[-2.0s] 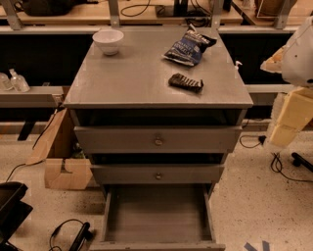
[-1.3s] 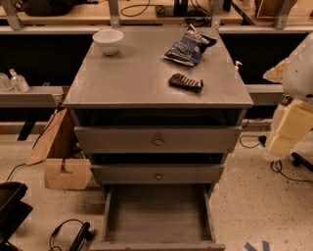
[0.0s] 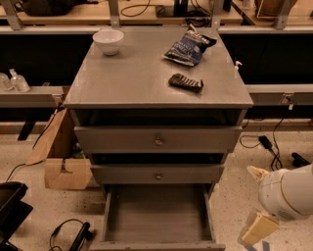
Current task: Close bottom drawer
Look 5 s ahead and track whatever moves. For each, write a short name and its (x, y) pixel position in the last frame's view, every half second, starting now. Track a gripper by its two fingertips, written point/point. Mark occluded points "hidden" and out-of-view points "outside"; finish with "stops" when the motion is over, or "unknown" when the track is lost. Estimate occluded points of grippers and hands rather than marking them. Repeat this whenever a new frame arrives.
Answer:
robot gripper with yellow fingers: (248, 169)/(243, 243) (246, 170)/(239, 243) (228, 178)/(220, 246) (202, 196)/(196, 233) (190, 210)/(187, 225) (188, 217)/(187, 220) (188, 219)/(187, 222) (195, 235)/(194, 237) outside outside outside

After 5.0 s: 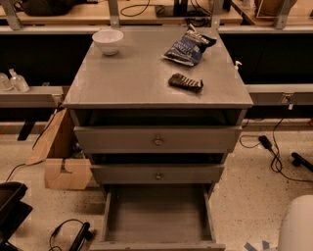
gray drawer with small knob: (158, 219) (158, 219) (158, 217) (158, 214) (158, 209) (158, 206) (158, 200) (157, 199) (157, 196) (157, 193) (157, 192)
robot gripper with yellow fingers: outside outside outside outside (174, 249)/(173, 249) (172, 245)/(172, 248) (170, 236)/(169, 239) (169, 235)/(168, 238) (167, 229)/(167, 233) (167, 226)/(166, 229) (166, 223)/(166, 225)

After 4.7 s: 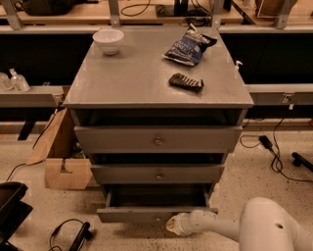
robot gripper with yellow fingers: (167, 225)/(166, 227) (166, 222)/(166, 225) (165, 220)/(165, 223) (165, 219)/(164, 222) (164, 220)/(163, 223) (165, 215)/(164, 238) (165, 216)/(165, 241) (164, 217)/(163, 236) (163, 220)/(162, 226) (163, 221)/(163, 224) (163, 218)/(163, 221)

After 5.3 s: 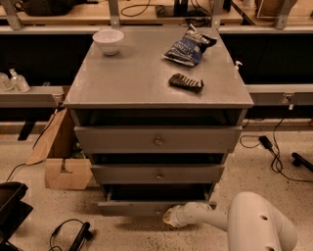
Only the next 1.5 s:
robot gripper with yellow fingers: (163, 217)/(163, 220) (164, 214)/(164, 217) (164, 212)/(164, 215) (165, 210)/(164, 213)

